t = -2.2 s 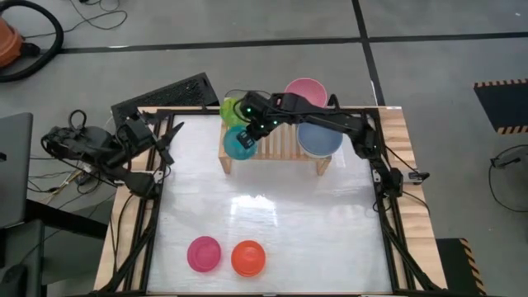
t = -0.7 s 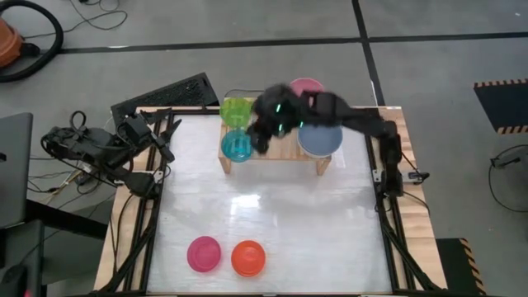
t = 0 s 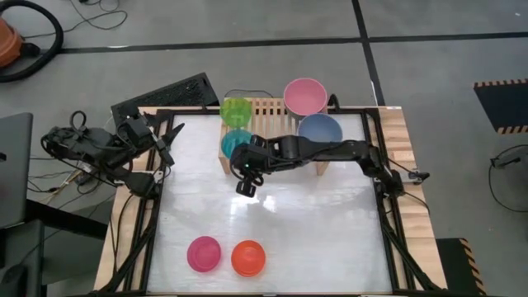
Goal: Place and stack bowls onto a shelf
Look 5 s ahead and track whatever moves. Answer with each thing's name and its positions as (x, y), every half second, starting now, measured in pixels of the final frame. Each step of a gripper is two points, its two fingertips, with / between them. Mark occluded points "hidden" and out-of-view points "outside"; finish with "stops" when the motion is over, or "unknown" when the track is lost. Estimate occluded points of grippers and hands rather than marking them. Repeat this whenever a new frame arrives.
magenta translucent bowl: (204, 254) (204, 254) (204, 254) (204, 254) (204, 254) (204, 254) (198, 252) (191, 249) (199, 171) (208, 122) (219, 116)
robot's left gripper: (177, 113)/(185, 123) (177, 114)/(185, 124) (176, 112)/(184, 123) (193, 154)/(194, 165) (189, 198)/(189, 210) (195, 226)/(193, 238) (198, 234)/(197, 245) (196, 237)/(196, 237) (197, 142)/(197, 142) (187, 103)/(187, 103) (206, 100)/(206, 100)
robot's right gripper: (238, 168)/(238, 168) (240, 165)/(240, 165) (240, 153)/(240, 153) (248, 156)/(249, 153) (265, 149)/(266, 146) (267, 154)/(268, 151) (267, 161)/(269, 159) (271, 159)/(272, 156) (243, 131)/(245, 127) (227, 113)/(235, 102) (228, 115)/(235, 104)

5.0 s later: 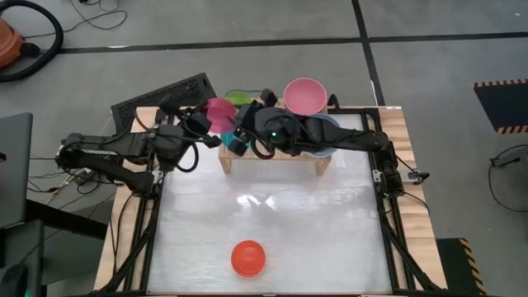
magenta translucent bowl: (219, 116) (222, 110) (223, 113) (225, 112) (232, 95) (238, 83) (237, 92) (238, 95) (238, 98) (236, 104) (236, 105)
robot's left gripper: (206, 100)/(206, 100) (215, 98)/(215, 98) (222, 102)/(222, 102) (208, 93)/(217, 105) (170, 73)/(184, 86) (166, 75)/(180, 86) (167, 76)/(180, 85) (166, 75)/(180, 84) (166, 75)/(180, 84) (165, 75)/(179, 84) (174, 81)/(187, 91)
robot's right gripper: (228, 115)/(235, 104) (234, 112)/(240, 104) (239, 108)/(240, 106) (237, 108)/(237, 108) (246, 79)/(246, 79) (246, 80)/(246, 80) (247, 86)/(247, 85) (248, 88)/(248, 88) (247, 89)/(248, 88) (245, 89)/(247, 87) (264, 73)/(266, 69)

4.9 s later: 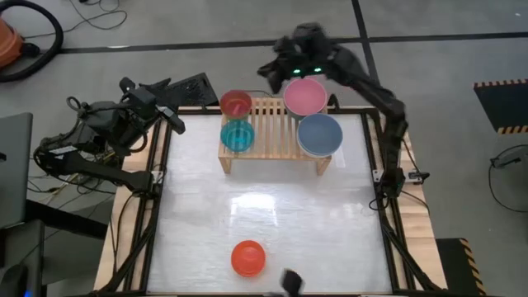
orange translucent bowl: (248, 258) (248, 258) (248, 258) (248, 258) (248, 258) (248, 258) (242, 241) (235, 219) (231, 151) (233, 125) (239, 125)
robot's left gripper: (170, 78)/(183, 88) (199, 112)/(204, 125) (189, 153)/(189, 165) (176, 162)/(175, 174) (173, 161)/(173, 173) (176, 159)/(176, 170) (176, 159)/(176, 170) (176, 159)/(176, 170) (175, 152)/(177, 162) (174, 146)/(178, 154) (173, 142)/(178, 149)
robot's right gripper: (254, 74)/(257, 71) (313, 64)/(316, 60) (282, 161)/(284, 157) (255, 238)/(260, 232) (254, 247)/(261, 238) (257, 246)/(263, 238) (262, 248)/(262, 248) (250, 233)/(250, 232) (241, 117)/(241, 117) (245, 115)/(245, 115) (248, 117)/(248, 117)

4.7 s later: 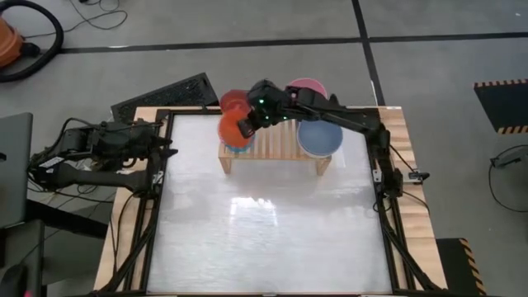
robot's left gripper: (173, 143)/(178, 151) (172, 139)/(178, 146) (172, 135)/(178, 143) (172, 135)/(178, 143) (172, 135)/(178, 143) (176, 127)/(182, 134) (174, 113)/(177, 119) (168, 123)/(167, 134) (173, 148)/(172, 159) (178, 157)/(177, 168) (181, 158)/(180, 169)
robot's right gripper: (244, 120)/(244, 120) (251, 116)/(251, 116) (251, 119)/(251, 118) (250, 119)/(251, 118) (245, 118)/(248, 115) (247, 101)/(250, 97) (334, 84)/(335, 77) (330, 121)/(330, 116) (329, 162)/(327, 157) (328, 168)/(327, 163) (333, 161)/(332, 156)

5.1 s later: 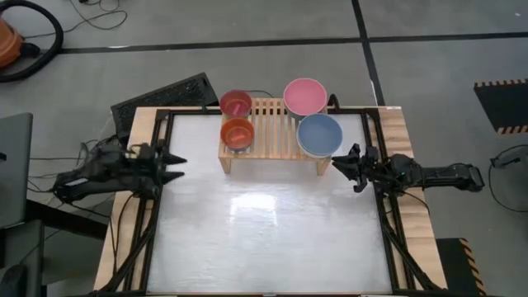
robot's left gripper: (186, 161)/(184, 172) (205, 183)/(201, 195) (207, 169)/(208, 178) stops
robot's right gripper: (332, 162)/(332, 157) (326, 172)/(327, 167) stops

